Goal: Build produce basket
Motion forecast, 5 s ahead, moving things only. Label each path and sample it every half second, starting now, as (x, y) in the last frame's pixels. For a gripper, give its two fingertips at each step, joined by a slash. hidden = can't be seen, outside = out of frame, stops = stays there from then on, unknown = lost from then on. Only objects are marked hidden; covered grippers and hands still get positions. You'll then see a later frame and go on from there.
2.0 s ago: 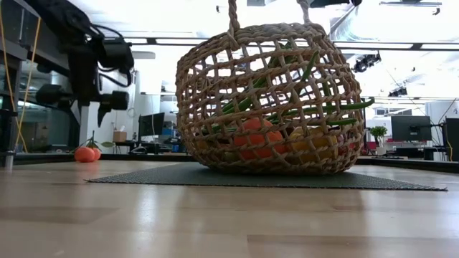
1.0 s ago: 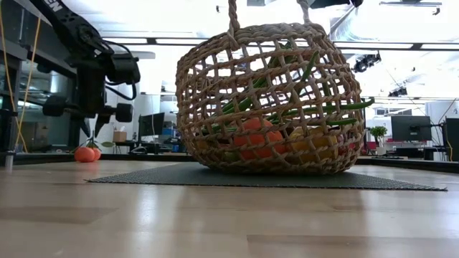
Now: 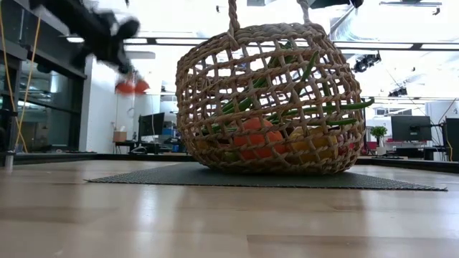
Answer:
pair of tangerines with leaves: (133, 85) (129, 154) (130, 156) (130, 156) (130, 156) (129, 156) (123, 156) (130, 128) (135, 109) hidden hidden
robot's left gripper: (131, 75)/(131, 75) outside (152, 12)/(154, 9) (144, 79)/(144, 75) (151, 121)/(150, 125) (147, 143)/(144, 149) (145, 148)/(144, 151) (149, 140)/(148, 141) (157, 66)/(157, 66) (166, 5)/(166, 5) outside
robot's right gripper: outside/(311, 8) outside/(309, 4) outside/(308, 4) outside/(310, 7) outside/(311, 9) outside/(311, 10) outside/(311, 10) outside/(312, 10) (312, 5)/(318, 18) (339, 26)/(341, 38) (326, 0)/(328, 21)

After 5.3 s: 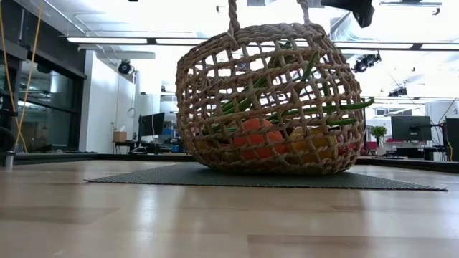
pair of tangerines with leaves: hidden hidden hidden hidden hidden hidden (247, 9) (263, 61) (271, 97) (271, 104) (272, 105)
robot's left gripper: outside outside outside outside outside outside outside (274, 61)/(274, 61) (278, 98)/(282, 95) (275, 92)/(290, 71) (264, 28)/outside

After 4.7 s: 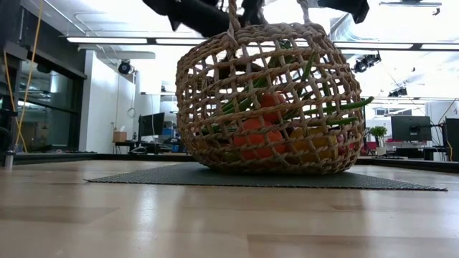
robot's left gripper: (270, 73)/(285, 47) outside outside outside outside outside outside (122, 16)/(122, 16) (125, 61)/(125, 61) (126, 65)/(126, 65) (119, 43)/(118, 42)
robot's right gripper: outside/(318, 3) outside outside outside outside outside outside outside outside outside outside

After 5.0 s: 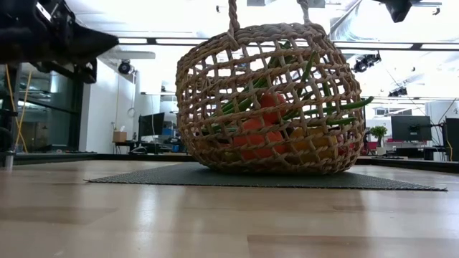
robot's left gripper: (119, 43)/(118, 42) (110, 51)/(110, 51) (111, 59)/(111, 59) (111, 60)/(111, 60) (110, 52)/(110, 52) stops
robot's right gripper: outside outside/(360, 10) outside/(376, 2) outside (372, 20)/(372, 20) (366, 42)/(366, 42) (365, 58)/(365, 58) stops

